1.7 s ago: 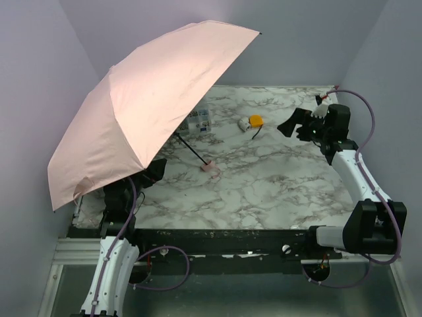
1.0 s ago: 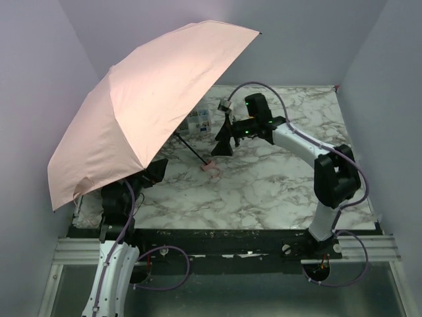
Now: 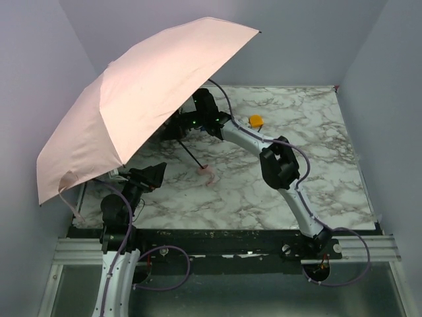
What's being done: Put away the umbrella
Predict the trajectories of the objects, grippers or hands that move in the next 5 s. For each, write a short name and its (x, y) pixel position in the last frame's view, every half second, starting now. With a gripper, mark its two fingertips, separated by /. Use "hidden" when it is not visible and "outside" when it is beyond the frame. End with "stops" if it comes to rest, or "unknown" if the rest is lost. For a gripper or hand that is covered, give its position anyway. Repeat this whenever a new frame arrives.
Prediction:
pink umbrella: (145, 109) (154, 105) (164, 101) (173, 98) (181, 99) (191, 109) (211, 119) (216, 141) (222, 158) (226, 149) (224, 136)
robot's left gripper: (152, 166)/(164, 162) (150, 131)/(160, 134) (182, 86)/(184, 103) (193, 97)/(196, 110) (197, 91)/(201, 98) (199, 86)/(202, 90) (205, 89)/(205, 89) (214, 107)/(213, 108) (221, 112)/(221, 113) (212, 97)/(209, 112) (181, 78)/(186, 82)
robot's right gripper: (160, 138)/(161, 137) (178, 110)/(178, 108) (201, 133)/(200, 132) (203, 133)/(203, 132) (205, 134)/(204, 133) (206, 137)/(205, 136) (208, 138)/(207, 135) (214, 147)/(209, 141) (215, 143)/(214, 142) (211, 138)/(210, 137) (208, 136)/(208, 135)

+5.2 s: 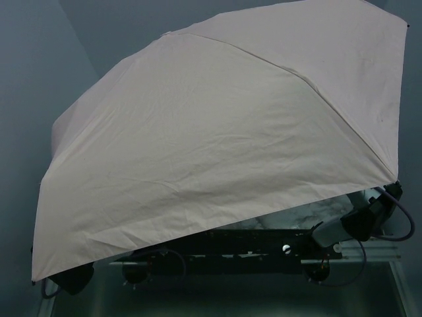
pink umbrella: (221, 132) (220, 127) (218, 122) (219, 119) (223, 118) (224, 108) (245, 89) (275, 86) (264, 92) (262, 93) (255, 91)
robot's left gripper: (179, 70)/(185, 70) (178, 62)/(181, 61) (178, 56)/(179, 55) (183, 57)/(183, 57) (188, 63)/(189, 63) (210, 84)/(211, 84) (234, 108)/(235, 108) (233, 124)/(237, 123) (236, 93)/(243, 95) (242, 91)/(250, 93) (246, 86)/(249, 87)
robot's right gripper: (208, 135)/(207, 133) (207, 132)/(207, 130) (207, 131)/(207, 129) (207, 128)/(207, 126) (208, 128)/(208, 127) (217, 130)/(217, 129) (224, 126)/(225, 126) (235, 112)/(236, 112) (232, 127)/(232, 126) (232, 130)/(232, 129) (232, 132)/(231, 131)

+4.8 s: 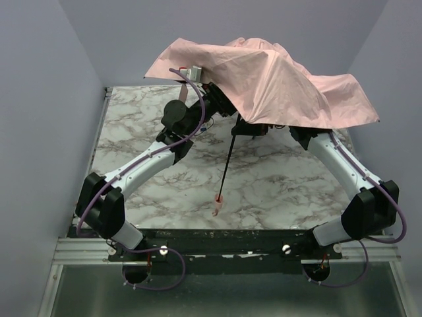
pink umbrella: (261, 93) (244, 87) (226, 81) (209, 76) (206, 76) (204, 75) (205, 74) (207, 74) (220, 98) (224, 106) (220, 98)
robot's left gripper: (245, 89)/(250, 90) (246, 86)/(247, 86) (211, 81)/(211, 81) (205, 75)/(206, 74) (202, 77)/(204, 75) (202, 79)/(204, 77) (207, 76)/(208, 74) (208, 77)/(209, 76) (236, 117)/(237, 117) (230, 115)/(231, 115) (227, 105)/(228, 104)
robot's right gripper: (232, 131)/(232, 130) (232, 132)/(232, 130) (230, 145)/(230, 138) (224, 147)/(224, 147) (225, 148)/(225, 147) (226, 148)/(226, 147) (226, 149)/(226, 148) (228, 141)/(228, 141) (230, 128)/(230, 128) (235, 145)/(237, 137) (237, 146)/(237, 146)

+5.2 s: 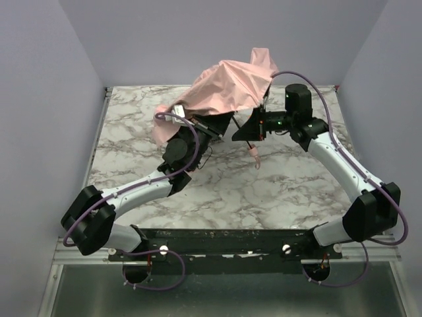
pink umbrella: (221, 98) (229, 116) (243, 97) (253, 84) (249, 94) (244, 104) (243, 112) (251, 108) (258, 106) (260, 107) (262, 107)
robot's left gripper: (231, 112)/(232, 111) (239, 129)/(240, 129) (244, 166)/(249, 173) (194, 174)/(202, 201) (181, 155)/(196, 171) (185, 172)/(197, 183) (183, 172)/(196, 173) (194, 171)/(205, 182) (208, 162)/(218, 183) (221, 166)/(225, 183) (215, 166)/(215, 166)
robot's right gripper: (233, 136)/(233, 136) (234, 141)/(234, 140) (249, 127)/(249, 127) (260, 102)/(261, 101) (264, 127)/(264, 125) (252, 150)/(252, 148) (258, 134)/(258, 132) (270, 132)/(270, 129) stops

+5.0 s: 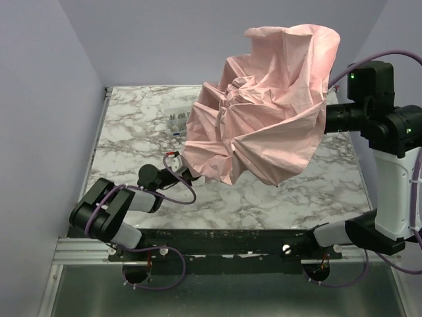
pink umbrella: (262, 107) (278, 133) (262, 125) (257, 129) (249, 120) (247, 116) (244, 120) (240, 126) (239, 126) (243, 113) (250, 90)
robot's left gripper: (214, 166)/(214, 166) (207, 146)/(207, 146) (203, 147)/(203, 147) (211, 150)/(212, 156) (202, 136)/(209, 159) (167, 140)/(188, 155) (187, 167)/(195, 172) (210, 154)/(210, 154) (228, 136)/(228, 136) (200, 146)/(208, 150) (190, 147)/(200, 143)
robot's right gripper: (273, 134)/(273, 131) (282, 156)/(282, 154) (265, 152)/(265, 150) (269, 155)/(269, 153) (261, 138)/(262, 136) (263, 136)/(263, 134) (255, 137)/(256, 135) (252, 141)/(252, 139) (253, 147)/(253, 146) (264, 121)/(264, 119) (266, 109)/(267, 108)

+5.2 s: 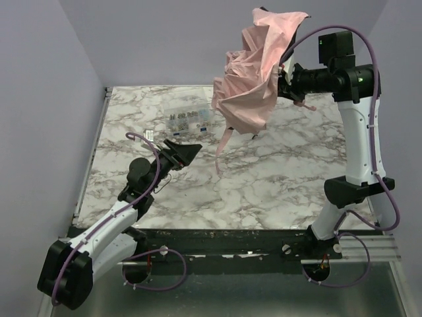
pink umbrella: (255, 74) (254, 58) (246, 118) (245, 132) (244, 137) (245, 112) (245, 105) (246, 100) stops
robot's left gripper: (191, 148)/(200, 144) (189, 149)/(198, 146) (181, 155)/(192, 153) (186, 167)/(196, 163) (188, 174)/(197, 167) (197, 170)/(203, 160) (206, 176)/(210, 163) (214, 175)/(215, 160) (215, 174)/(215, 159) (218, 174)/(218, 161) (220, 170)/(220, 170)
robot's right gripper: (273, 92)/(273, 90) (273, 73)/(274, 71) (265, 131)/(265, 129) (265, 143)/(265, 141) (265, 148)/(265, 146) (266, 123)/(266, 121) (266, 117)/(266, 115) (266, 112)/(267, 110) stops

